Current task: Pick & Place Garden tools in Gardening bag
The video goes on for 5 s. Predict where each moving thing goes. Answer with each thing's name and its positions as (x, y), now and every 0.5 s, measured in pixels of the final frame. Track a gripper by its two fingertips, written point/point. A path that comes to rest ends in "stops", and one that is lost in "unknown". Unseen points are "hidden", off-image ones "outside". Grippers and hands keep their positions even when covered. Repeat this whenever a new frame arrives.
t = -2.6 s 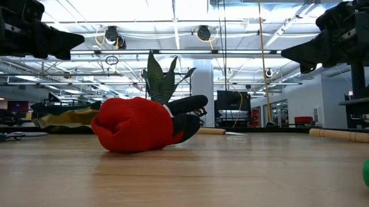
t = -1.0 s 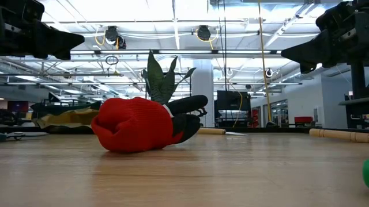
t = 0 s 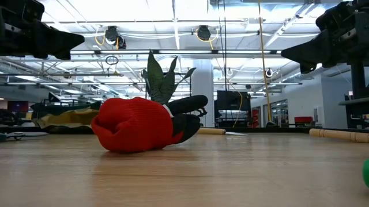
robot's left gripper: (84, 37)/(83, 37) (84, 37)/(83, 37) (84, 37)/(83, 37) (84, 37)/(83, 36) (84, 34)/(83, 34) (91, 50)/(91, 50) (93, 50)/(92, 50) (104, 48)/(103, 45) (110, 83)/(111, 83) (104, 112)/(108, 115) (110, 118)/(116, 122)
robot's right gripper: (283, 57)/(283, 57) (283, 57)/(283, 57) (283, 57)/(283, 57) (283, 57)/(283, 57) (282, 49)/(282, 49) (280, 31)/(280, 31) (278, 28)/(275, 31) (276, 22)/(273, 26) (273, 28)/(271, 32) stops

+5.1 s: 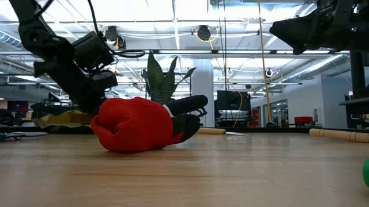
beige and green gardening bag: (75, 118) (77, 118) (78, 118) (80, 118) (81, 118) (81, 119) (82, 119) (82, 119) (85, 119) (92, 115) (97, 104)
robot's left gripper: (111, 119)/(117, 123) (111, 125)/(117, 129) (112, 128)/(112, 128) (116, 127)/(116, 127) (123, 111)/(123, 111) (118, 122)/(123, 126) (113, 127)/(119, 131) (111, 126)/(117, 130) (117, 129)/(117, 129) (122, 115)/(123, 115) (115, 96)/(115, 96)

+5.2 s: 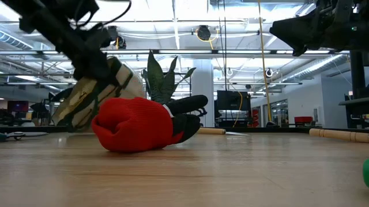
beige and green gardening bag: (99, 98) (111, 91) (123, 84) (131, 94) (137, 101) (141, 103) stops
robot's left gripper: (120, 82)/(120, 82) (135, 63)/(135, 62) (152, 58)/(152, 57) (165, 80)/(166, 80) (177, 75)/(178, 74) (178, 74)/(178, 74) (187, 70)/(188, 68) (187, 67)/(188, 65) (184, 35)/(184, 31) (176, 17)/(176, 12) (169, 10)/(168, 5)
robot's right gripper: (273, 28)/(271, 33) (273, 28)/(270, 33) (273, 28)/(271, 33) (273, 30)/(270, 34) (273, 31)/(270, 35) (273, 32)/(270, 37) (274, 34)/(269, 41) (274, 34)/(269, 41) (279, 29)/(271, 38) (275, 18)/(264, 30) outside

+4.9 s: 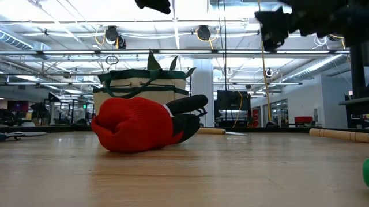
green spray bottle: (367, 172) (367, 172) (367, 172) (367, 172) (367, 172) (366, 171) (363, 166) (357, 162) (340, 109) (317, 94) (287, 91)
robot's left gripper: (170, 11)/(169, 5) (165, 9)/(164, 3) (164, 9)/(163, 3) (164, 9)/(163, 4) (164, 10)/(163, 4) (164, 10)/(163, 4) (164, 10)/(163, 4) (164, 10)/(163, 4) (161, 13)/(159, 8) (159, 15)/(158, 9) (157, 17)/(156, 11)
robot's right gripper: outside/(256, 11) outside/(270, 20) outside/(323, 48) outside/(367, 108) outside/(365, 121) outside/(368, 148) outside/(367, 144) (362, 139)/(352, 140) (331, 81)/(328, 82) (270, 68)/(268, 68) (231, 57)/(230, 57)

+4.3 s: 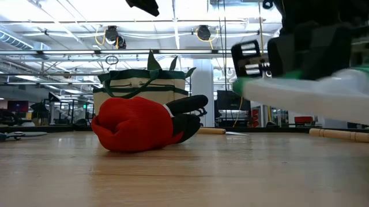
beige and green gardening bag: (141, 103) (141, 103) (141, 103) (141, 103) (141, 103) (141, 103) (141, 103) (141, 103) (144, 103) (150, 103) (157, 102)
green spray bottle: (329, 95) (299, 92) (269, 89) (240, 86) (218, 61) (204, 39) (190, 19) (180, 25) (175, 41) (171, 55) (168, 71)
robot's left gripper: (159, 15)/(158, 9) (158, 16)/(157, 10) (156, 17)/(155, 11) (148, 21)/(146, 15) (142, 22)/(141, 17) (129, 27)/(129, 24) (124, 29)/(124, 27) (121, 46)/(120, 46) (125, 39)/(125, 40) stops
robot's right gripper: (288, 80)/(286, 80) (246, 52)/(245, 52) (221, 64)/(220, 64) (211, 60)/(211, 60) (200, 36)/(200, 36) (194, 13)/(194, 12) outside outside (176, 18)/(176, 17) (170, 42)/(170, 42) (170, 53)/(170, 52)

